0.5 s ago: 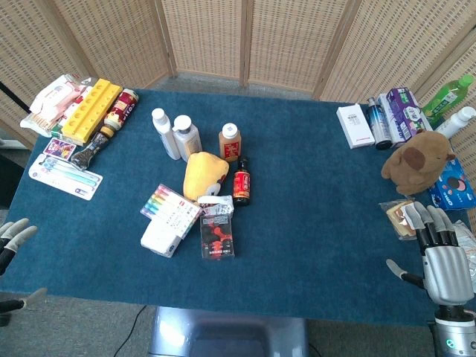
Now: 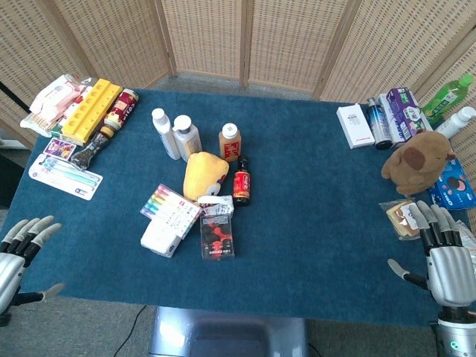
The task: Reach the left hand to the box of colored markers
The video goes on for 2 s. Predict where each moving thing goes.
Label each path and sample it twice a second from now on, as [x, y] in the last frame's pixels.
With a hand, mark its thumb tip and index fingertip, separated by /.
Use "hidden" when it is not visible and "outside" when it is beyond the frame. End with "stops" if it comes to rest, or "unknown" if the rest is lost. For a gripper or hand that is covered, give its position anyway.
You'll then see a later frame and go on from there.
left robot hand: [63, 285]/[61, 225] [116, 245]/[132, 193] [147, 231]/[170, 185] [166, 234]/[192, 194] [170, 233]/[191, 199]
right robot hand: [389, 260]/[411, 205] [391, 260]/[416, 205] [396, 257]/[425, 202] [401, 256]/[433, 200] [401, 256]/[434, 200]

